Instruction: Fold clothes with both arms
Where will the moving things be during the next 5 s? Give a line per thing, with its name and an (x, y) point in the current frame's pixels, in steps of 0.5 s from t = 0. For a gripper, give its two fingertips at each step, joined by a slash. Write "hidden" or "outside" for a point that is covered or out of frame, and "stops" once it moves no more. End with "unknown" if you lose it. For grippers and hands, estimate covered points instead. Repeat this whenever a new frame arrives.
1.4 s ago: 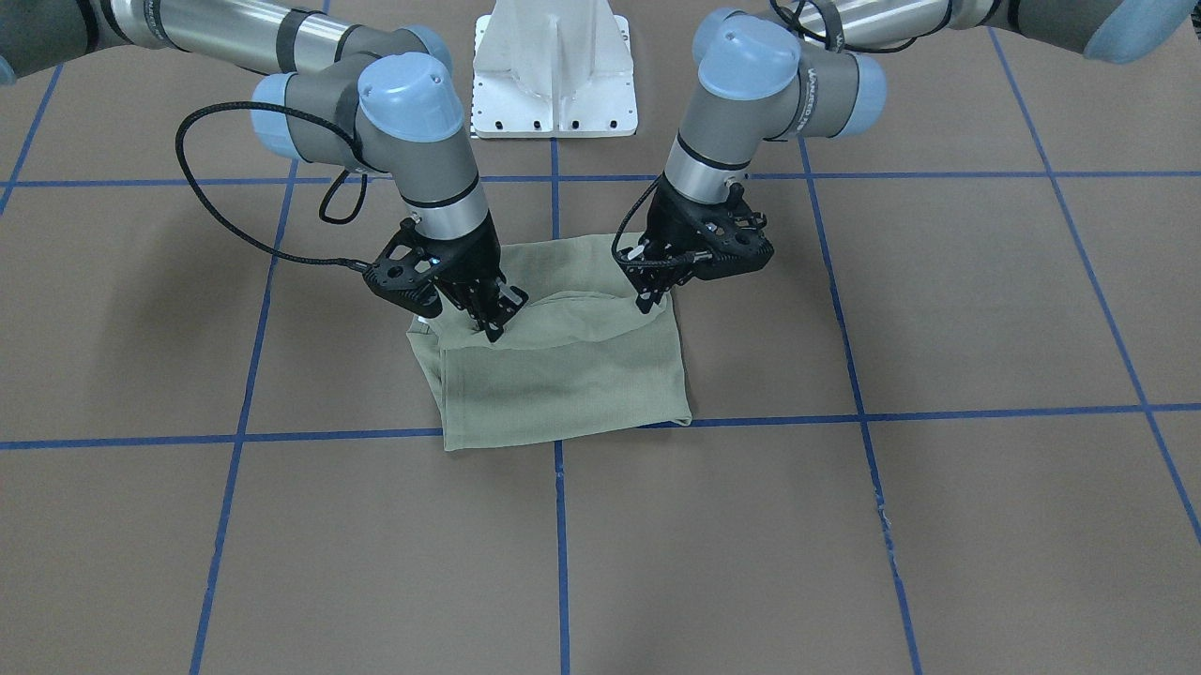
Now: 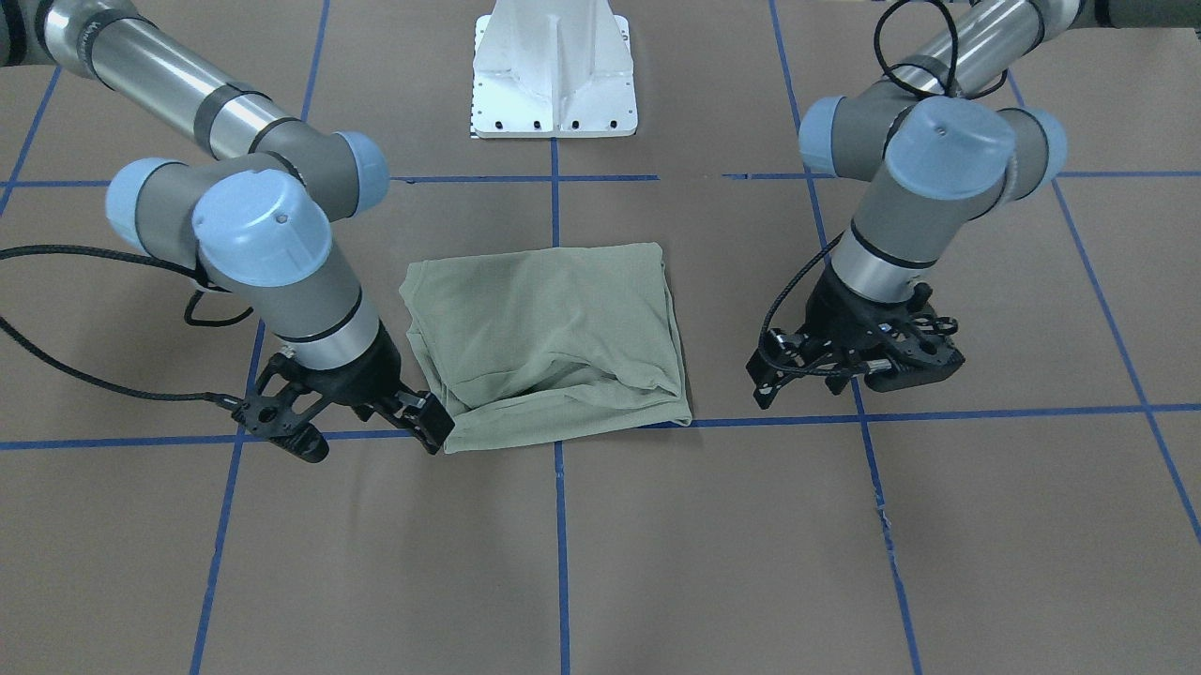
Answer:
robot's left gripper: (824, 391)/(758, 404) (1020, 361)/(943, 358) outside/(1199, 312) outside outside outside outside stops
robot's right gripper: (438, 446)/(376, 416) (238, 437)/(164, 424) outside outside outside outside outside outside stops

